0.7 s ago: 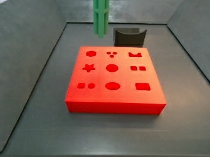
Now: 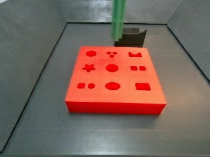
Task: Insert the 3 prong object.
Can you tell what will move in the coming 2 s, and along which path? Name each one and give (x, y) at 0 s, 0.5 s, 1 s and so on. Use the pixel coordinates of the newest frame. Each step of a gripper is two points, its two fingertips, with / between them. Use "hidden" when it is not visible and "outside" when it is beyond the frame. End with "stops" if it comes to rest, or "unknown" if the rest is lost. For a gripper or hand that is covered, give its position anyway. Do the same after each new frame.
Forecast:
green three-prong peg: (119, 14) (123, 19) (116, 24) (113, 29) (112, 37)
robot gripper: outside (115, 3)/(135, 3) (107, 12)/(127, 13) (105, 17)/(123, 17) (104, 25)/(122, 25)

